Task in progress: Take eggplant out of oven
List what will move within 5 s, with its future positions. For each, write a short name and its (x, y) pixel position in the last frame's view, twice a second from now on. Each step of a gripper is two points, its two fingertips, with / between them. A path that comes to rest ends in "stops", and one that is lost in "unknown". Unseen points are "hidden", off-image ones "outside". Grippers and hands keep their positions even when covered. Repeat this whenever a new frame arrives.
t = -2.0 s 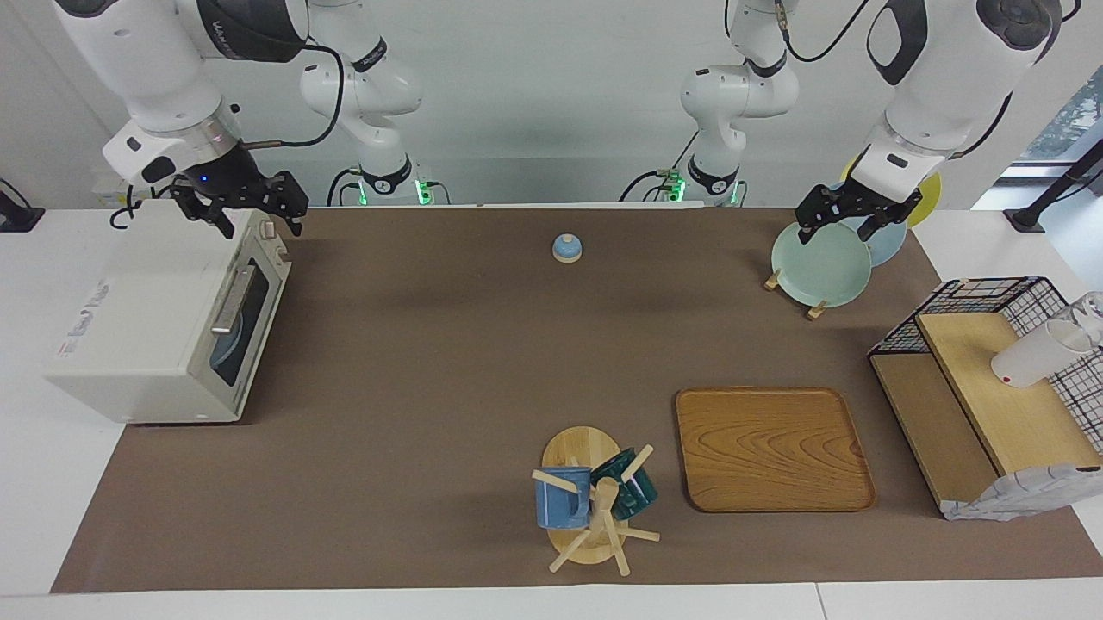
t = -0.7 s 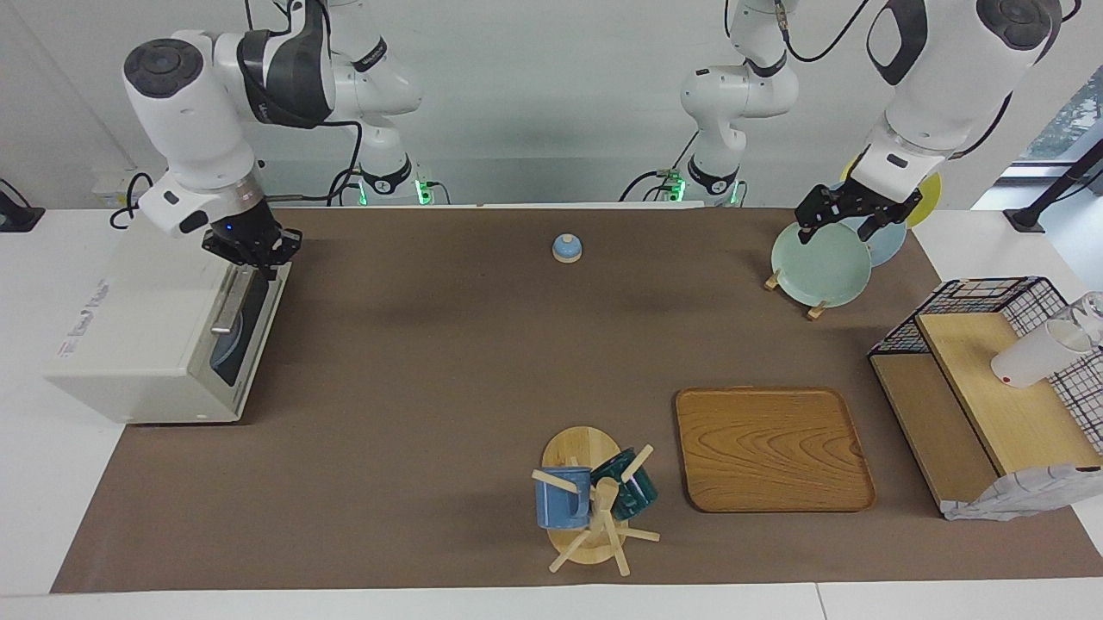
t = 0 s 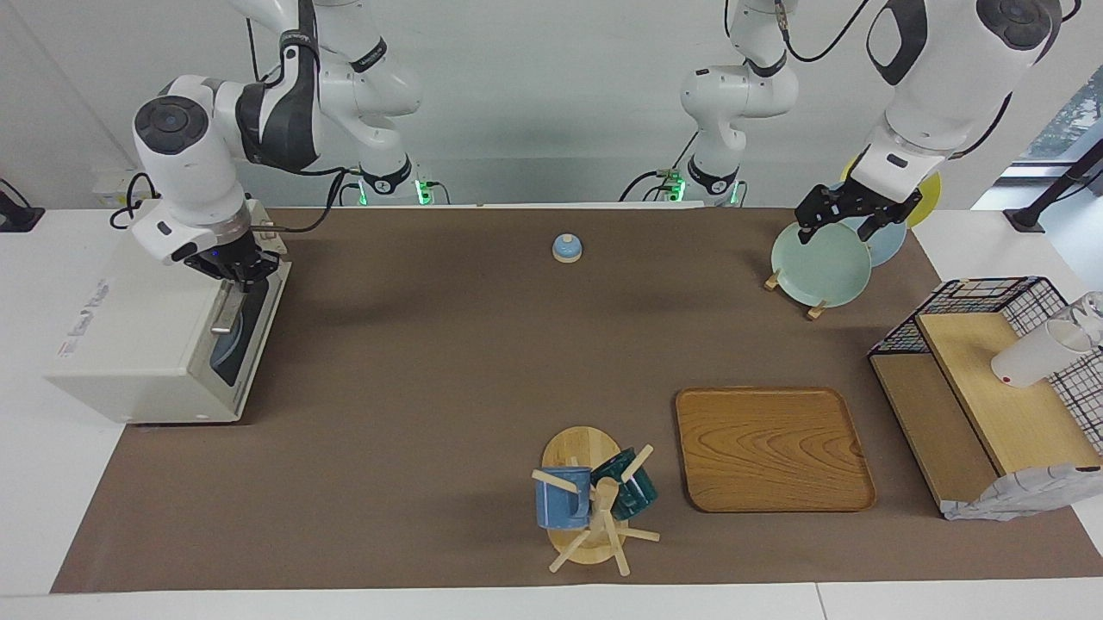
oven door: (241, 325) (249, 325) (281, 337) (295, 345) stops
light blue plate: (222, 339) (222, 339) (226, 334) (238, 337) (245, 338) (246, 338) (247, 337) (256, 336) (323, 330) (454, 316) (542, 320)
dark purple eggplant: hidden hidden (209, 332) (222, 337) (228, 339) (229, 339) (230, 339) (241, 339) (312, 334) (437, 318) (525, 322)
robot's right gripper: (244, 288)/(245, 288) (261, 293)/(261, 293) (323, 329)/(323, 329) (348, 356)/(349, 356) (369, 351)/(369, 351) (295, 318)/(332, 319) (283, 322)/(313, 321) (297, 325)/(301, 325) (376, 310)/(377, 310) (497, 291)/(498, 291) (599, 320)/(600, 320)

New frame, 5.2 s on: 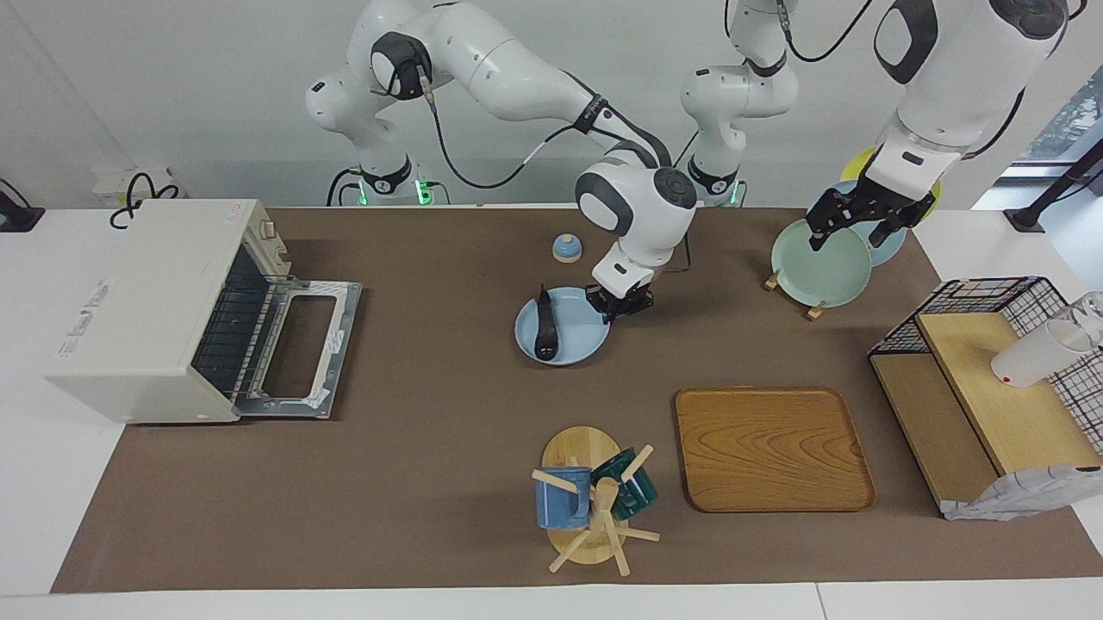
oven door: (300, 348) (300, 348) (300, 348) (300, 348) (300, 348) (299, 348) (292, 344) (271, 333) (254, 328) (241, 325) (241, 325)
dark purple eggplant: (546, 327) (574, 339) (581, 341) (581, 341) (581, 341) (581, 341) (581, 342) (604, 349) (664, 367) (737, 400) (768, 432)
robot's left gripper: (818, 246)/(874, 241) (820, 247)/(876, 243) (820, 250)/(876, 246) (774, 274)/(829, 272) (637, 336)/(686, 327) (572, 359)/(614, 346) (569, 358)/(606, 346) (577, 356)/(593, 351) (600, 362)/(617, 356) (732, 411)/(751, 405) (768, 454)/(786, 450)
robot's right gripper: (606, 323)/(607, 323) (621, 333)/(635, 334) (547, 339)/(548, 339) (424, 342)/(424, 342) (377, 352)/(377, 352) (357, 355)/(357, 355) (345, 352)/(345, 352) (275, 313)/(276, 313) (246, 275)/(267, 274) (267, 254)/(323, 247) (266, 248)/(329, 241)

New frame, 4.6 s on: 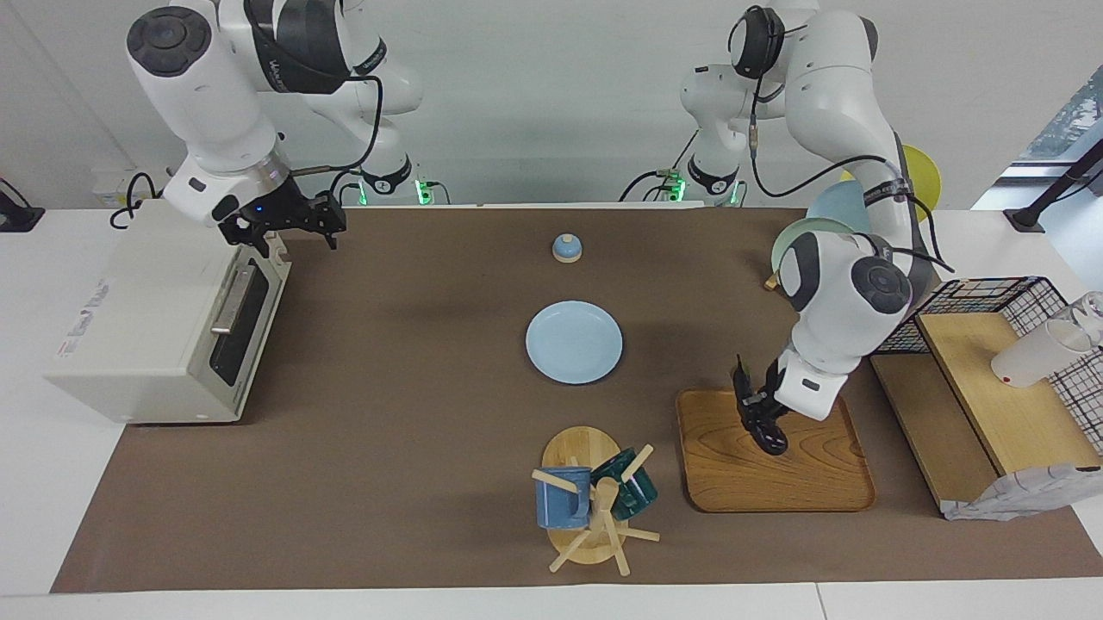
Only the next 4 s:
dark purple eggplant: (760, 415) (770, 437) stops
robot's left gripper: (751, 427)/(769, 422) (767, 454)/(785, 451) (765, 454)/(790, 450) (769, 444)/(817, 436) (808, 346)/(862, 338) (800, 258)/(855, 251) (783, 246)/(835, 239) (796, 237)/(848, 229) (793, 237)/(846, 230)
robot's right gripper: (269, 252)/(331, 245) (267, 248)/(329, 241) (265, 246)/(327, 239) (253, 247)/(316, 241) (239, 247)/(302, 245) stops

